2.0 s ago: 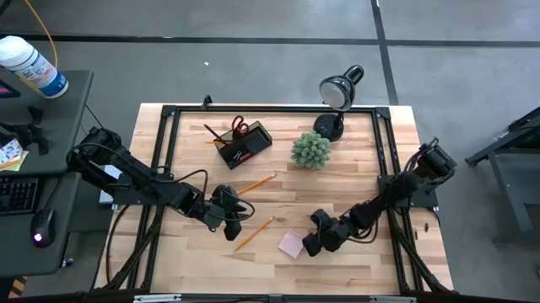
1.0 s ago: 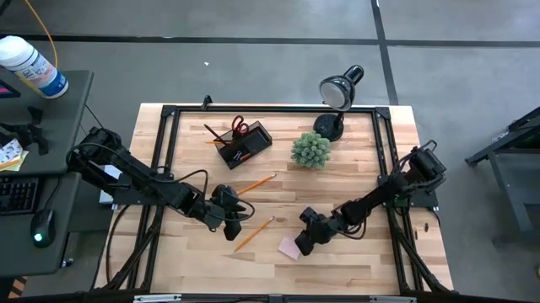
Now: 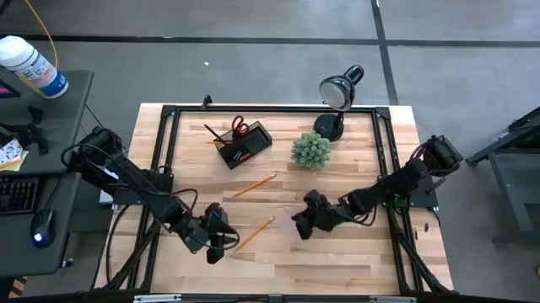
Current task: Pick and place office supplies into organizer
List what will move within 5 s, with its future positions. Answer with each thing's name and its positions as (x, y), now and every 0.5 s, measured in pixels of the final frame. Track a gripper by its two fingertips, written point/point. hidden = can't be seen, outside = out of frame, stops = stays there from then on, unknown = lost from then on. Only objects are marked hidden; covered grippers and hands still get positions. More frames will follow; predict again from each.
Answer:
pink sticky note pad: (289, 221) (276, 175) (267, 136) hidden hidden (256, 143) hidden hidden hidden (256, 141) (256, 141)
robot's left gripper: (236, 234)/(237, 240) (235, 234)/(236, 240) (235, 233)/(235, 240) (235, 232)/(235, 239) (235, 232)/(236, 239) (235, 231)/(236, 238) (235, 231)/(236, 238) (235, 232)/(235, 239) (235, 229)/(236, 236) (245, 222)/(246, 228) (258, 224)/(259, 231)
robot's right gripper: (292, 218)/(292, 218) (281, 174)/(281, 174) (273, 132)/(273, 132) (265, 125)/(265, 125) (257, 130)/(257, 130) (253, 132)/(258, 130) (252, 136)/(260, 133) (261, 180)/(264, 174) (296, 217)/(296, 210) (297, 232)/(296, 225) (301, 239)/(302, 231)

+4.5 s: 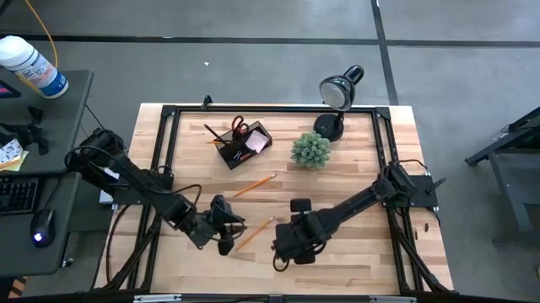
robot's left gripper: (245, 222)/(246, 228) (258, 224)/(259, 231) (263, 215)/(265, 221) (264, 214)/(265, 220) (264, 214)/(265, 220) (264, 216)/(265, 222) (264, 217)/(265, 223) (260, 216)/(262, 222) (265, 211)/(267, 215) (271, 213)/(272, 215) (269, 219)/(270, 221)
robot's right gripper: (297, 232)/(296, 225) (301, 239)/(302, 231) (314, 239)/(315, 234) (320, 247)/(320, 245) (319, 250)/(319, 248) (301, 238)/(301, 238) (320, 235)/(320, 235) (333, 215)/(333, 215) stops

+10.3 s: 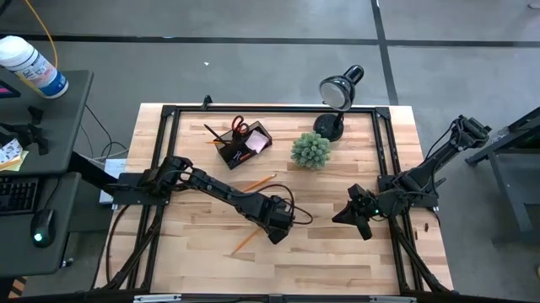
orange pencil: (251, 237) (252, 234) hidden hidden hidden hidden (242, 140) (232, 133) (224, 133) hidden hidden
robot's left gripper: (268, 216)/(272, 221) (274, 217)/(275, 217) (277, 218)/(277, 218) (279, 208)/(279, 208) (283, 167)/(283, 167) (278, 135)/(278, 135) (270, 119)/(270, 119) (263, 106)/(263, 106) (246, 103)/(246, 103) (248, 109)/(248, 109) (249, 107)/(249, 107)
robot's right gripper: (332, 221)/(332, 221) (332, 221)/(332, 221) (332, 221)/(332, 221) (332, 219)/(332, 219) (332, 219)/(332, 219) (331, 219)/(331, 219) (328, 213)/(328, 213) (326, 209)/(326, 209) (324, 206)/(324, 206) (322, 203)/(322, 203) (321, 199)/(321, 199)

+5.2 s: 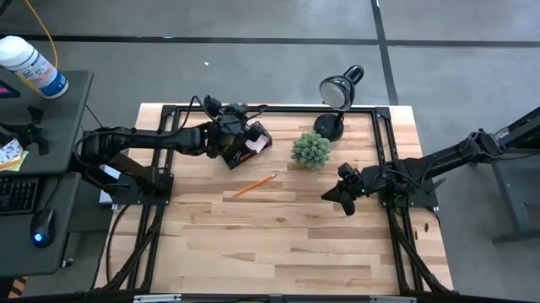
robot's left gripper: (247, 105)/(247, 105) (240, 109)/(240, 109) (247, 107)/(247, 107) (248, 98)/(248, 98) (243, 111)/(243, 111) (235, 114)/(236, 115) (234, 112)/(240, 114) (252, 107)/(259, 113) (266, 138)/(269, 146) (277, 160)/(280, 167) (277, 166)/(279, 173)

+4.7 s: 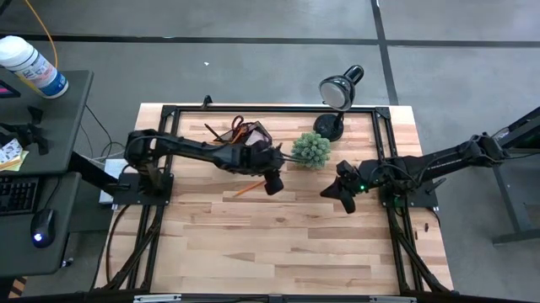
orange pencil: (255, 186) (255, 186) (255, 186) (255, 186) (255, 186) (255, 186) (254, 185) (255, 177) (253, 158) (241, 136) (235, 135)
robot's left gripper: (278, 162)/(281, 169) (275, 165)/(277, 172) (274, 168)/(277, 174) (275, 168)/(277, 173) (275, 168)/(277, 174) (274, 169)/(276, 175) (275, 172)/(275, 172) (277, 168)/(277, 168) (285, 141)/(285, 141) (271, 101)/(271, 101) (261, 95)/(261, 95)

